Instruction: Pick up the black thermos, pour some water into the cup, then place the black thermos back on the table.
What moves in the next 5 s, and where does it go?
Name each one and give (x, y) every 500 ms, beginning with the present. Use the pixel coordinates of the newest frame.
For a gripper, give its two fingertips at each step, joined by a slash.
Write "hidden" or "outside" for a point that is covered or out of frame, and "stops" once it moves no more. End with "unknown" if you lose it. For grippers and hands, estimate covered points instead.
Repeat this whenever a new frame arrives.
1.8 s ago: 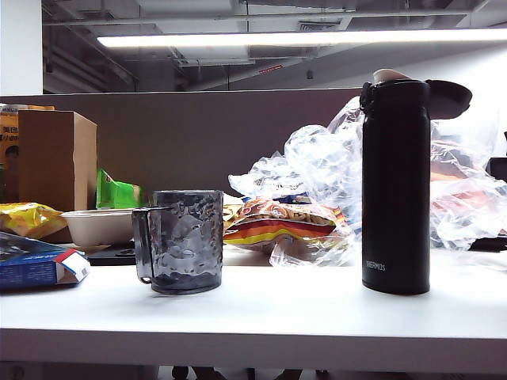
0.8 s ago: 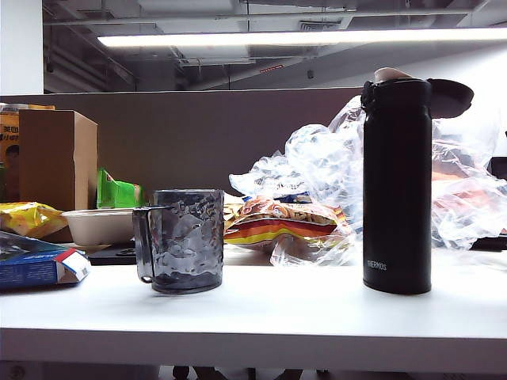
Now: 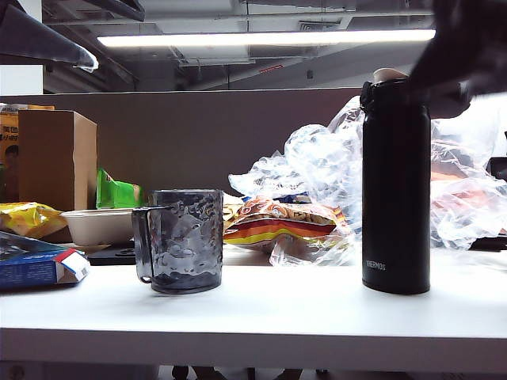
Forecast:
black thermos: (398, 182) (398, 182) (397, 174) (390, 142) (317, 138) (272, 142) (264, 152) (253, 143) (248, 132) (246, 126) (246, 126)
robot's left gripper: (90, 57)/(141, 10) (85, 62)/(137, 20) (80, 75)/(133, 36) (79, 77)/(132, 39) (110, 78)/(162, 37) (83, 125)/(135, 101) (75, 128)/(127, 111) stops
robot's right gripper: (391, 89)/(453, 95) (353, 161)/(413, 161) (339, 184)/(396, 183) (343, 140)/(387, 139) (278, 110)/(312, 104) (239, 177)/(259, 148) (246, 182)/(252, 142) (240, 173)/(240, 129) (235, 152)/(231, 105) stops

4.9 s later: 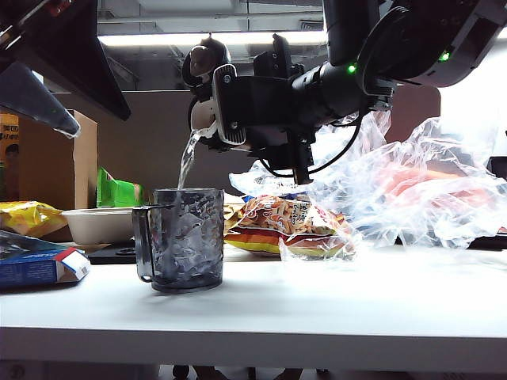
black thermos: (246, 126) (255, 114) (275, 87) (360, 76) (418, 139) (436, 178) (434, 179) stops
robot's left gripper: (74, 128)/(125, 113) (73, 129)/(124, 115) (73, 129)/(124, 115) (86, 118)/(140, 93) (91, 111)/(144, 85) (93, 108)/(146, 82) (94, 106)/(147, 80) (94, 106)/(147, 80) (99, 51)/(111, 42) outside outside
robot's right gripper: (235, 149)/(231, 102) (235, 149)/(231, 102) (242, 109)/(273, 83) (326, 16)/(373, 13) (405, 170)/(459, 167) (387, 177)/(439, 179) (378, 174)/(441, 177) (400, 174)/(466, 176) (461, 89)/(465, 90) (498, 28)/(502, 29) outside

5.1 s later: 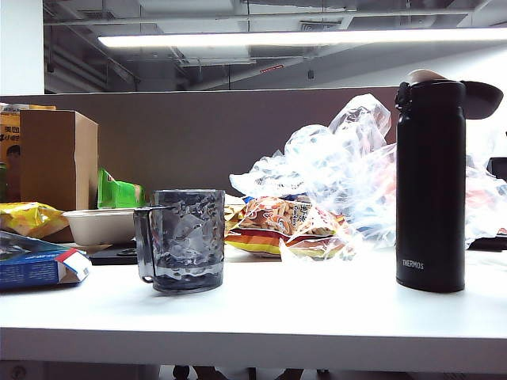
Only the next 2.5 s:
robot's left gripper: outside outside outside (2, 167)/(5, 165) (2, 167)/(5, 165) outside
robot's right gripper: outside (501, 110)/(504, 111) (501, 159)/(504, 160) (504, 173)/(505, 174) outside outside

